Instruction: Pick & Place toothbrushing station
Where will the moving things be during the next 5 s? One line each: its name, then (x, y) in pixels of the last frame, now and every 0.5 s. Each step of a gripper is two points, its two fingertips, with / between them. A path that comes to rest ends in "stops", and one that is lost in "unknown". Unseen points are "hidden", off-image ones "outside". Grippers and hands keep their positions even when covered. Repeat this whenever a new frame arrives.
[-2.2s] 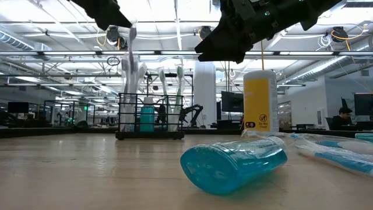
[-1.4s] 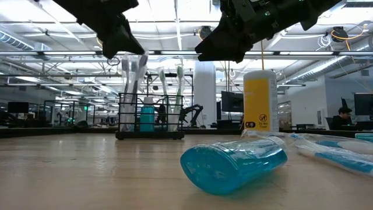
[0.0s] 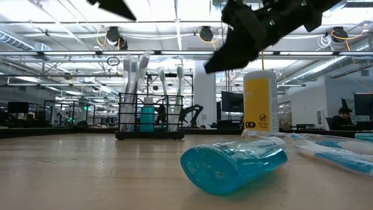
small teal mouthwash bottle: (366, 138) (366, 138) (366, 138) (366, 138) (366, 138) (366, 138) (366, 138) (364, 136) (355, 128) (323, 113) (268, 86)
robot's left gripper: (135, 17)/(138, 18) (92, 18)/(96, 18) (91, 26)/(95, 25) (91, 27)/(95, 26) (91, 28)/(95, 26) (91, 29)/(95, 27) (91, 29)/(95, 26) (91, 29)/(95, 26) (91, 28)/(96, 26) (112, 29)/(115, 25) (139, 42)/(138, 40)
robot's right gripper: (205, 66)/(207, 71) (251, 107)/(255, 104) (260, 126)/(260, 123) (259, 130)/(260, 127) (289, 117)/(290, 116) outside outside outside outside (372, 122)/(370, 126) (280, 89)/(279, 95)

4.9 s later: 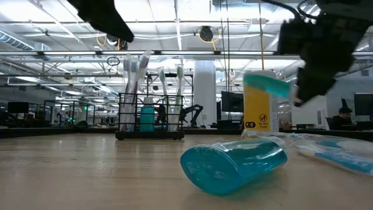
small teal mouthwash bottle: (272, 86) (255, 82) (239, 78) (223, 74) (221, 74) (220, 74) (220, 73) (220, 73) (217, 71) (197, 50) (154, 14)
robot's left gripper: (134, 40)/(134, 38) (166, 38)/(162, 42) (209, 52)/(201, 77) (229, 47)/(219, 72) (228, 68)/(215, 90) (227, 70)/(214, 91) (226, 72)/(216, 89) (224, 74)/(219, 83) (222, 73)/(217, 81) (203, 68)/(199, 76) (158, 7)/(157, 8)
robot's right gripper: (300, 98)/(298, 103) (241, 87)/(243, 93) (230, 77)/(234, 85) (233, 80)/(236, 88) (233, 80)/(236, 89) (233, 80)/(236, 88) (233, 80)/(236, 88) (233, 80)/(236, 88) (229, 77)/(234, 92) (229, 44)/(230, 65) (227, 24)/(223, 43)

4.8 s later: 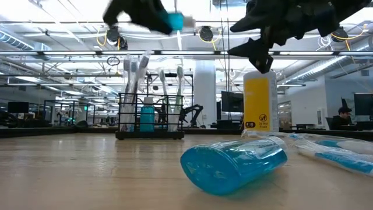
small teal mouthwash bottle: (172, 21) (128, 4) (127, 5) (127, 7) (126, 8) (126, 9) (127, 10) (127, 7) (126, 3) (128, 5) (132, 13)
robot's left gripper: (177, 31)/(174, 35) (143, 3)/(142, 1) (140, 5)/outside (139, 3)/outside (139, 4)/outside (140, 6)/(138, 1) (140, 10)/(139, 4) outside outside outside (140, 5)/outside
robot's right gripper: (231, 30)/(229, 51) (205, 14)/(204, 26) outside outside outside outside outside outside outside outside outside

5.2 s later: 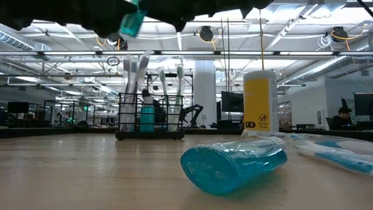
small teal mouthwash bottle: (134, 17) (148, 47) (159, 68) (161, 73) (161, 74) (160, 71) (160, 70) (160, 71) (160, 71) (158, 66) (154, 63)
robot's left gripper: (139, 16)/(136, 4) (140, 28)/(136, 13) (145, 26)/(140, 15) (168, 48)/(165, 39) (170, 52)/(167, 43) (164, 49)/(161, 39) (163, 53)/(159, 44) (161, 53)/(156, 45) (155, 53)/(145, 46) (151, 30)/(140, 19) (156, 38)/(144, 28)
robot's right gripper: (140, 4)/(141, 9) (153, 46)/(153, 49) (159, 56)/(159, 59) (165, 67)/(164, 69) (164, 66)/(164, 68) (165, 65)/(164, 66) (164, 66)/(163, 67) (163, 64)/(162, 66) (163, 65)/(162, 65) (161, 61)/(161, 62) (158, 56)/(158, 57)

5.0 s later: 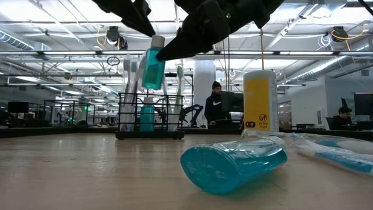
small teal mouthwash bottle: (154, 63) (150, 58) (149, 58) (150, 61) (150, 62) (149, 64) (148, 60) (154, 50) (157, 50) (155, 64) (153, 78)
robot's left gripper: (156, 38)/(144, 28) (163, 33)/(155, 25) (169, 43)/(163, 38) (167, 43)/(162, 38) (166, 42)/(163, 39) (165, 42)/(163, 40) (161, 41)/(159, 39) (155, 20)/(155, 18) (155, 34)/(158, 32) (152, 58)/(156, 57) (152, 59)/(156, 57)
robot's right gripper: (158, 56)/(158, 57) (156, 51)/(156, 52) (158, 54)/(158, 56) (159, 56)/(158, 57) (159, 56)/(158, 57) (159, 58)/(159, 59) (163, 64)/(163, 66) (199, 63)/(200, 66) (201, 68)/(202, 70) (195, 62)/(197, 65) (195, 62)/(197, 65)

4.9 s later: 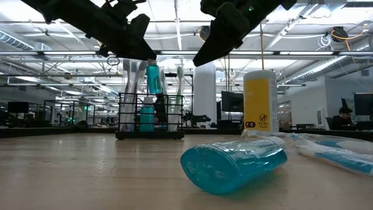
small teal mouthwash bottle: (154, 76) (148, 87) (148, 94) (145, 106) (149, 113) stops
robot's left gripper: (152, 57)/(157, 56) (148, 69)/(153, 67) (147, 76)/(151, 75) (145, 89)/(150, 88) (150, 96)/(154, 96) (150, 97)/(154, 96) (150, 97)/(154, 96) (149, 96)/(157, 94) (150, 73)/(156, 69) (141, 39)/(143, 32) (137, 36)/(139, 28)
robot's right gripper: (195, 62)/(197, 65) (195, 62)/(197, 65) (195, 62)/(197, 65) (195, 62)/(197, 65) (194, 61)/(196, 64) (194, 61)/(196, 63) (194, 61)/(196, 63) (194, 61)/(196, 63) (194, 61)/(196, 63) (235, 93)/(233, 90) (256, 107)/(255, 104)

